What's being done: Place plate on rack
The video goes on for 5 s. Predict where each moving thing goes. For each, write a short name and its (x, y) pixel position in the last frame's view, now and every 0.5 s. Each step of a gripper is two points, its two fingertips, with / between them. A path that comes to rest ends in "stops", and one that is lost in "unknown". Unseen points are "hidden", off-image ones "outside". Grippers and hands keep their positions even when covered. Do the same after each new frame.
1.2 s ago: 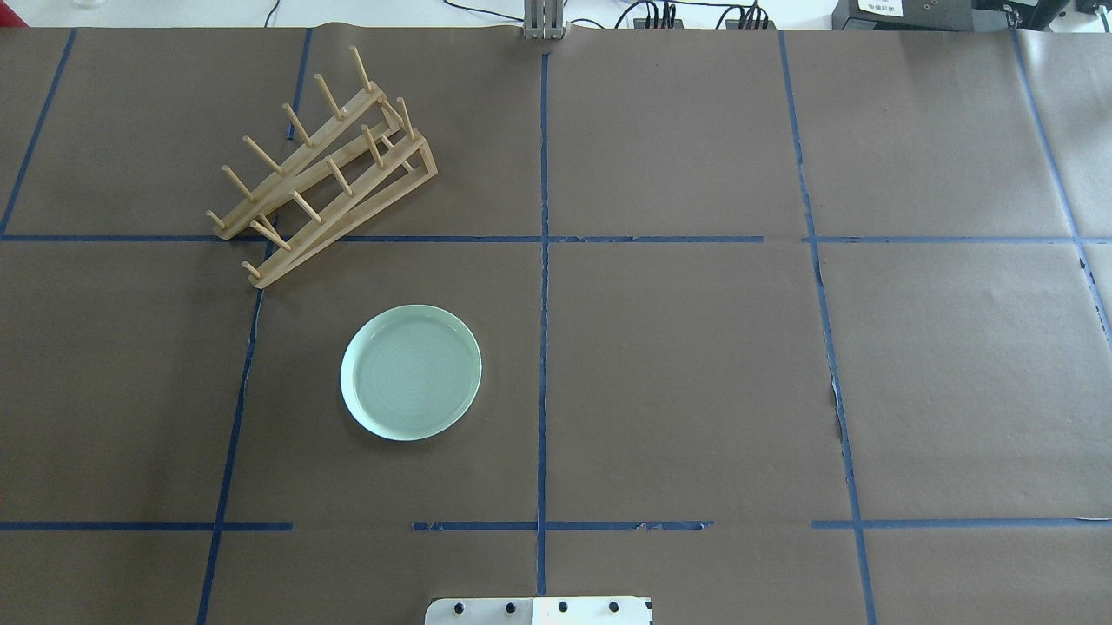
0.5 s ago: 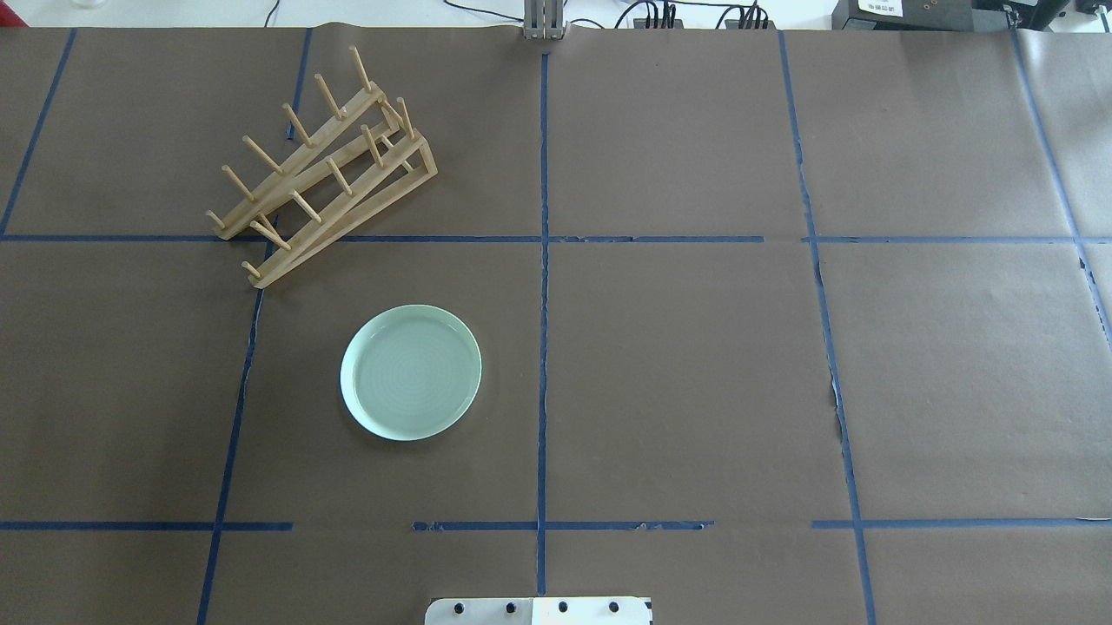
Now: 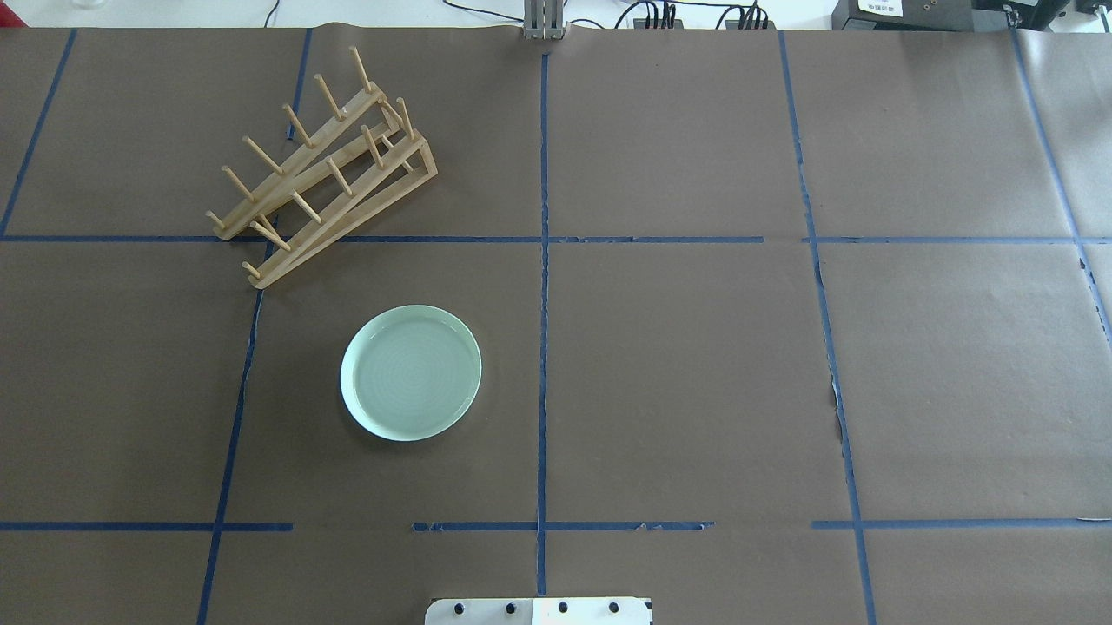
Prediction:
pale green plate: (412, 371) (412, 371) (412, 371) (412, 371) (412, 371) (414, 371) (429, 360) (440, 273) (444, 132) (413, 31) (356, 22)
robot's left gripper: outside (215, 173)/(284, 151) (397, 241)/(464, 214) (456, 324)/(515, 300) (463, 342)/(500, 328) (462, 348)/(489, 338) (488, 340)/(490, 339) (533, 237)/(535, 236) (529, 25)/(531, 24) outside outside

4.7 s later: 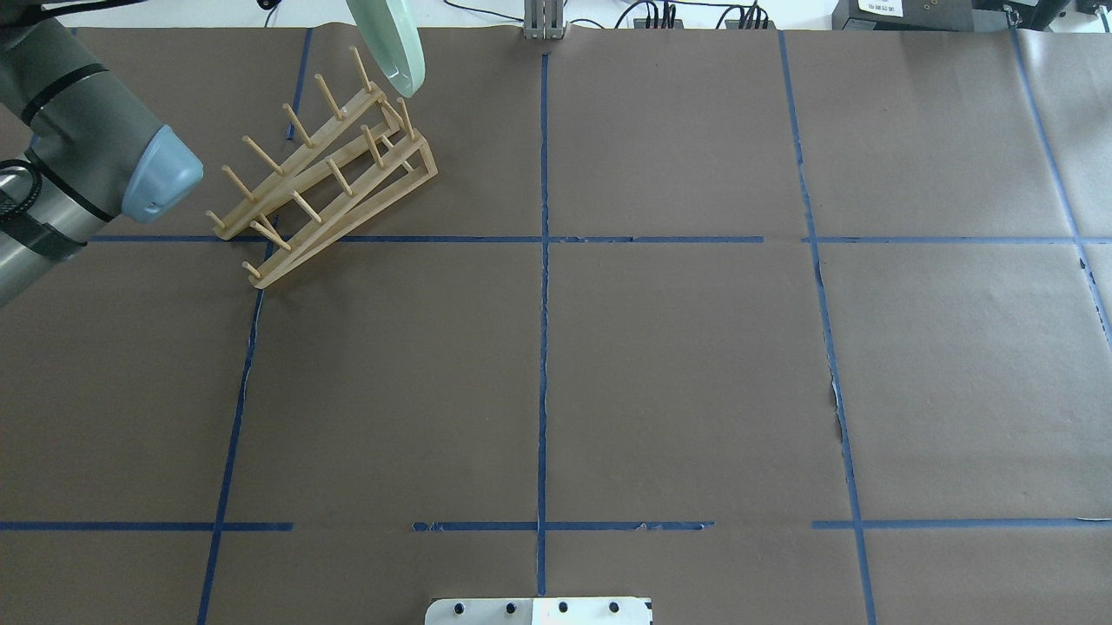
pale green plate: (382, 14) (339, 27) (338, 40) (341, 53) (354, 83) (365, 85) stops
robot's left gripper: outside outside outside outside (343, 22)/(344, 15) (323, 55)/(342, 7) (220, 112)/(266, 73) (11, 151)/(79, 154) outside outside outside

